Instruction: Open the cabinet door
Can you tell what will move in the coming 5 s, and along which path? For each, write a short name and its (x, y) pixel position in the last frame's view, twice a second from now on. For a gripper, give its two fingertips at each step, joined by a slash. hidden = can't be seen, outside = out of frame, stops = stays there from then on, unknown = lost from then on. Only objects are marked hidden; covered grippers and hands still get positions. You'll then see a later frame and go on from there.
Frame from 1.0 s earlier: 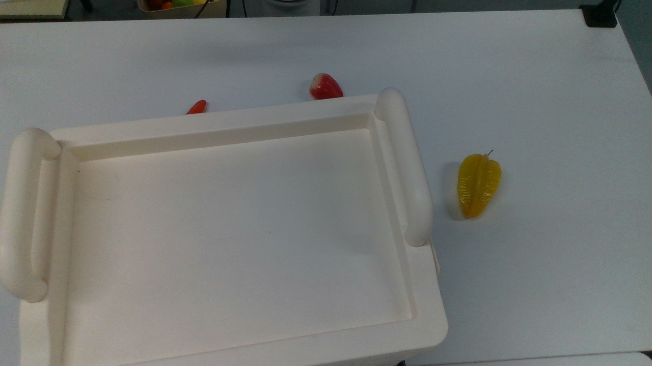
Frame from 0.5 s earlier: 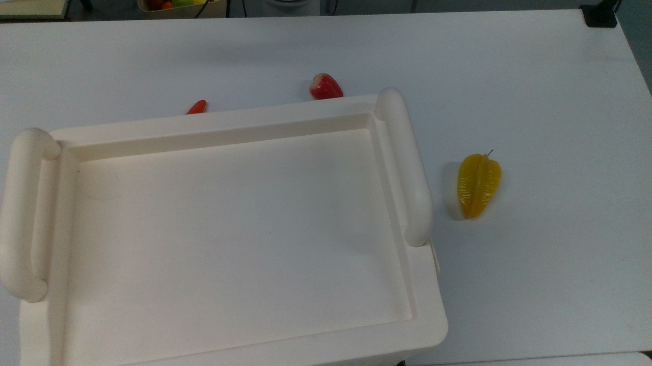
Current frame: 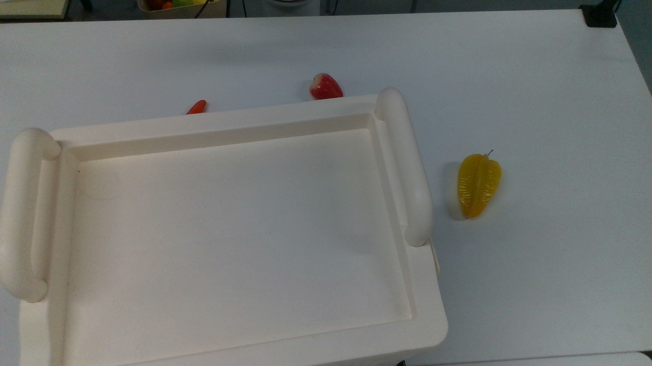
gripper: outside outside outside (158, 8)/outside (239, 63)/(297, 47) (285, 92)/(322, 83) (311, 125)/(346, 117) (329, 149)/(360, 144) (330, 149)/(340, 148) (329, 147)/(339, 146) (316, 113)/(325, 111)

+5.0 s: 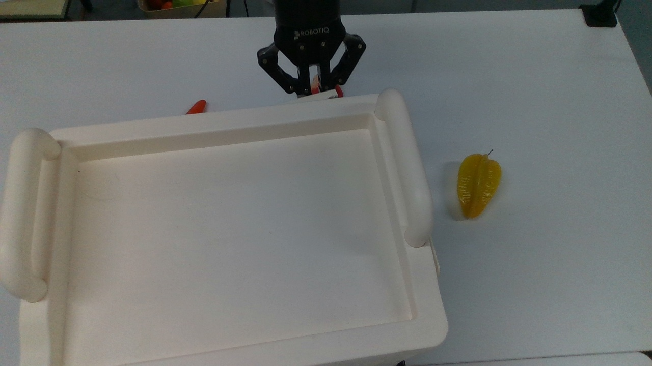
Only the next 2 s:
white cabinet door: (234, 137) (208, 106) (169, 88) (143, 85) (130, 85)
gripper: (317, 115)/(326, 113) (241, 58)/(264, 54) (168, 13)/(223, 9) outside outside

